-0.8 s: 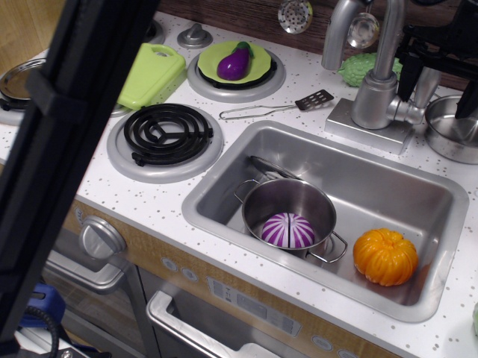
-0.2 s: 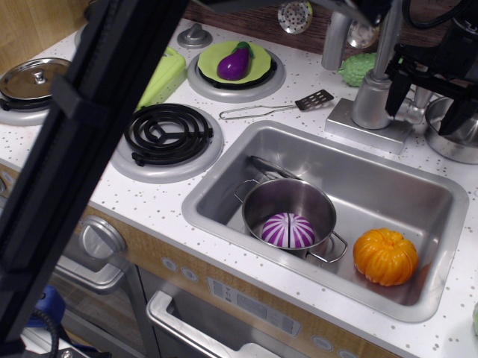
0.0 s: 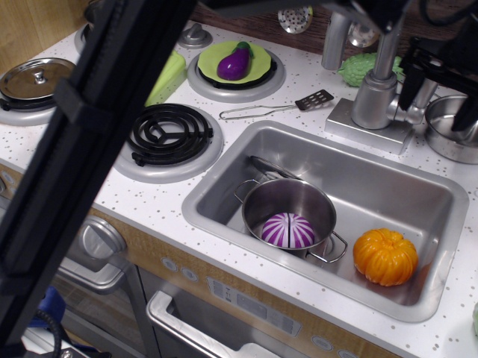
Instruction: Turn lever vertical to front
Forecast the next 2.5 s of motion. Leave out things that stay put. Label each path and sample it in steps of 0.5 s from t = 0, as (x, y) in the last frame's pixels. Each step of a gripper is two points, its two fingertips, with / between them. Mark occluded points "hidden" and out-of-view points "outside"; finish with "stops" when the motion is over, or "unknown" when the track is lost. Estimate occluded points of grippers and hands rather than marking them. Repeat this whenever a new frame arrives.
silver faucet lever: (423, 94) (423, 92) (423, 92) (423, 94) (419, 102) (415, 110)
black robot gripper: (403, 109)/(456, 131) (412, 98)/(464, 120) (405, 67)/(456, 87) (411, 74)/(453, 89) (407, 92)/(442, 103) (404, 110)/(432, 117)

